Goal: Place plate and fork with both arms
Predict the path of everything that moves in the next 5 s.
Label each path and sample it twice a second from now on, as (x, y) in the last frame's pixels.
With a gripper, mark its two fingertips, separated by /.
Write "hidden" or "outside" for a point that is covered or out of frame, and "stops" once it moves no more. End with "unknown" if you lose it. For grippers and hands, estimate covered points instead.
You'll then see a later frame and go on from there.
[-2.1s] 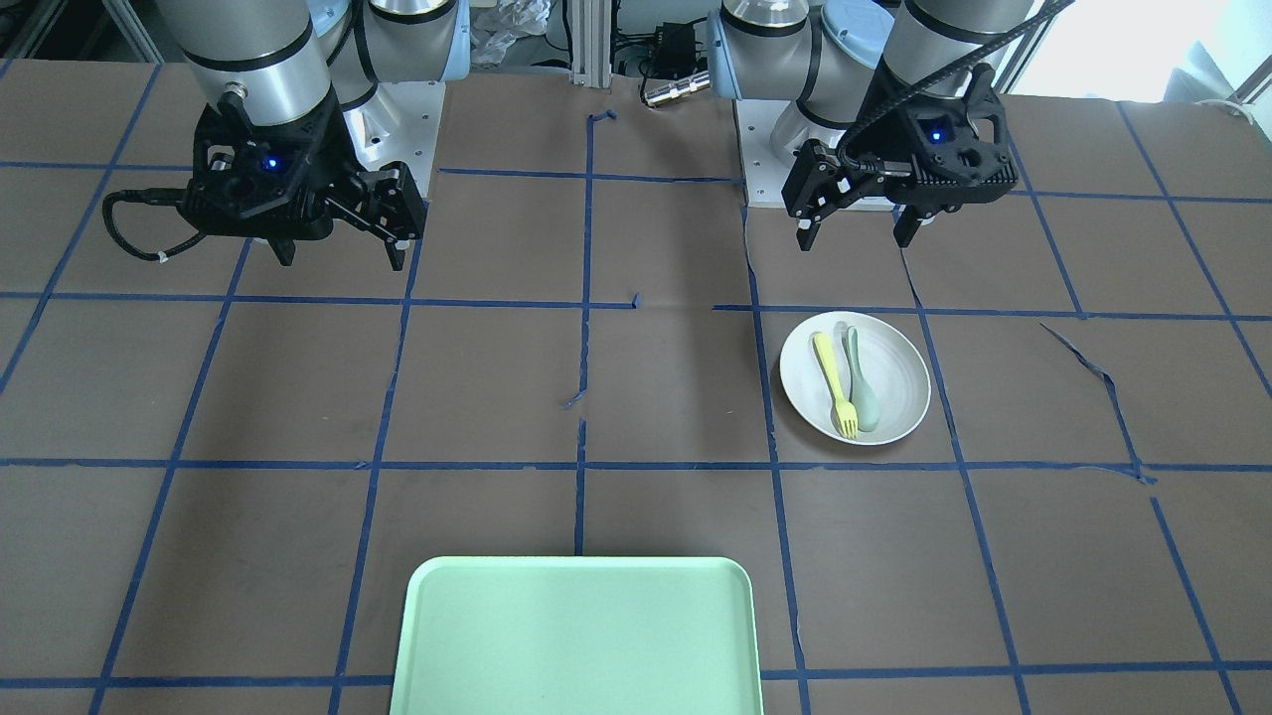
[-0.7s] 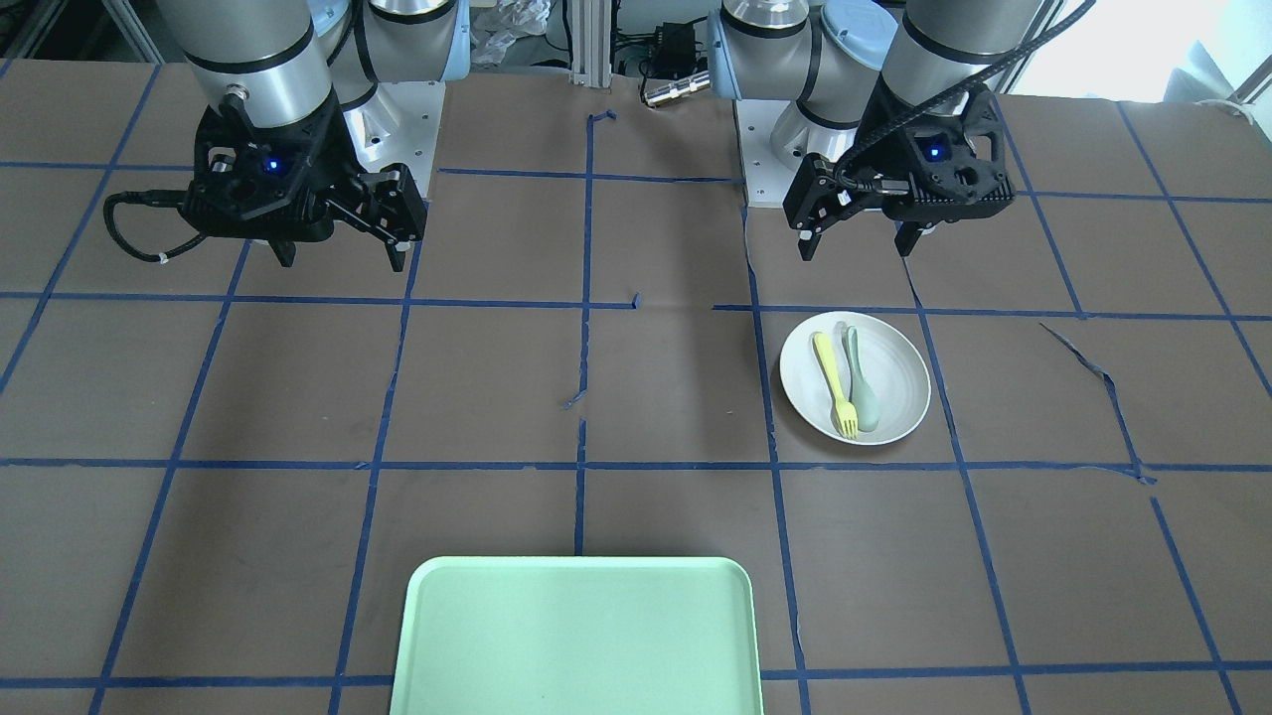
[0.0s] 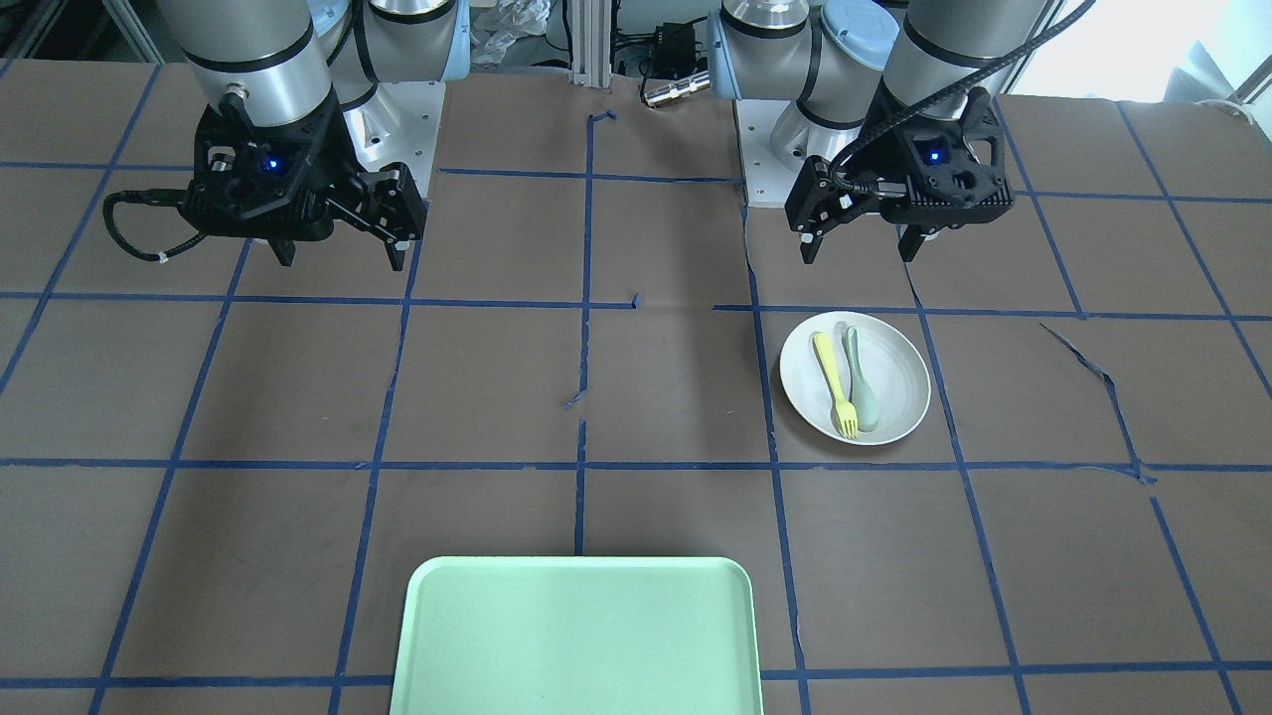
white round plate: (855, 377) (855, 377) (855, 377) (855, 377) (857, 391) (860, 405) (862, 419) (788, 506) (711, 595) (647, 663) (620, 670)
yellow plastic fork: (835, 383) (835, 383) (835, 383) (835, 383) (839, 399) (843, 415) (847, 431) (765, 517) (681, 605) (612, 673) (590, 680)
pale green spoon: (861, 377) (861, 377) (861, 377) (861, 377) (863, 388) (866, 398) (868, 409) (789, 496) (709, 585) (642, 653) (617, 661)
robot's left gripper: (898, 256)/(809, 258) (919, 289)/(836, 289) (964, 350)/(901, 353) (956, 370)/(908, 374) (931, 378)/(903, 381) (920, 383)/(917, 384) (933, 406)/(930, 406) (907, 461)/(905, 461) (817, 576)/(814, 576) (728, 679)/(724, 679) (683, 686)/(680, 686)

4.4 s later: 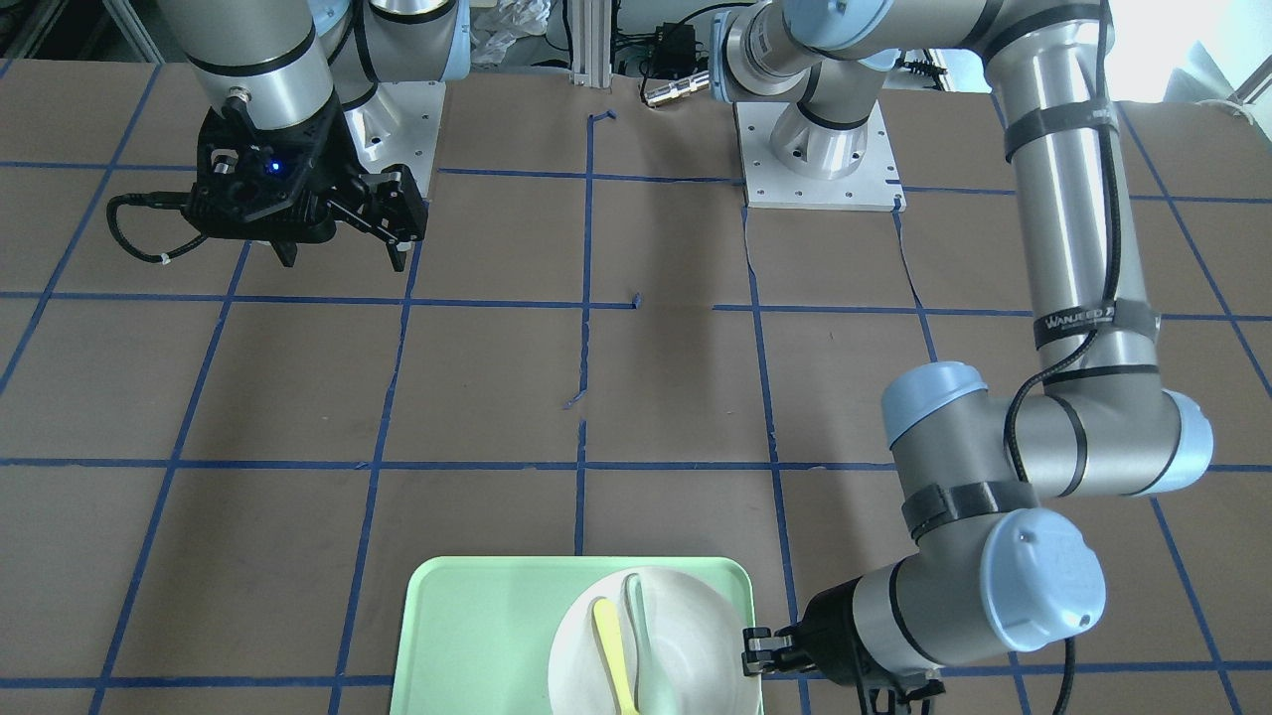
white round plate: (654, 661) (627, 669) (600, 676) (580, 681) stops
yellow plastic fork: (618, 671) (596, 679) (573, 686) (556, 691) stops
pale green spoon: (648, 651) (623, 659) (598, 666) (580, 671) stops
robot's left gripper: (749, 663)/(746, 663) (688, 687)/(685, 687) (674, 687)/(670, 687) (734, 665)/(676, 665) (869, 534)/(786, 542) (879, 367)/(790, 375) (868, 280)/(781, 287) stops
robot's right gripper: (398, 265)/(298, 261) (398, 265)/(298, 261) (398, 265)/(297, 261) (398, 266)/(297, 261) (398, 266)/(297, 261) (398, 266)/(297, 261) (395, 277)/(293, 272) (434, 394)/(334, 397) (516, 574)/(424, 599) (550, 665)/(463, 707) (569, 688)/outside

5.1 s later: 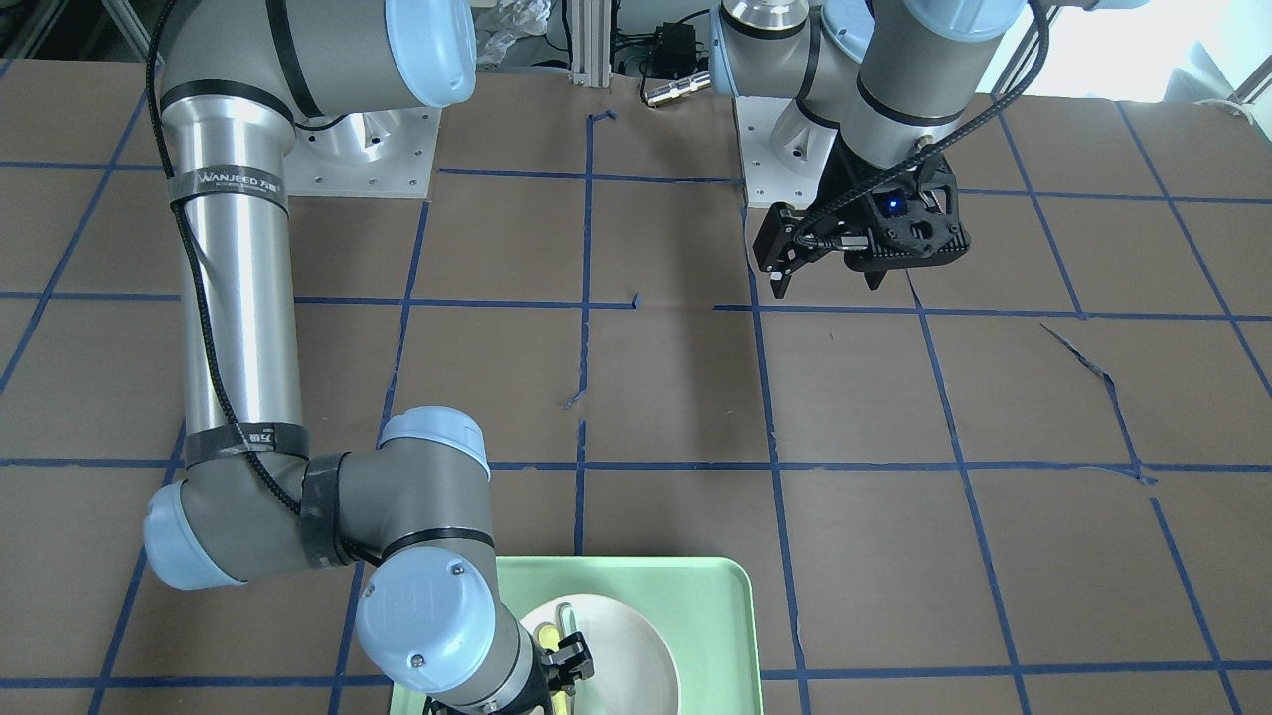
yellow plastic fork: (556, 691) (556, 691) (556, 691) (551, 691) (532, 689) (512, 688) (489, 683) (462, 674) (464, 673) stops
robot's right gripper: (572, 686)/outside (578, 667)/(533, 691) (574, 666)/(538, 685) (568, 667)/(544, 679) (560, 671)/(552, 675) (551, 669)/(542, 673) (481, 667)/(472, 668) (464, 649)/(453, 648) (478, 631)/(420, 632) (414, 488)/(318, 487) (366, 327)/(265, 321)

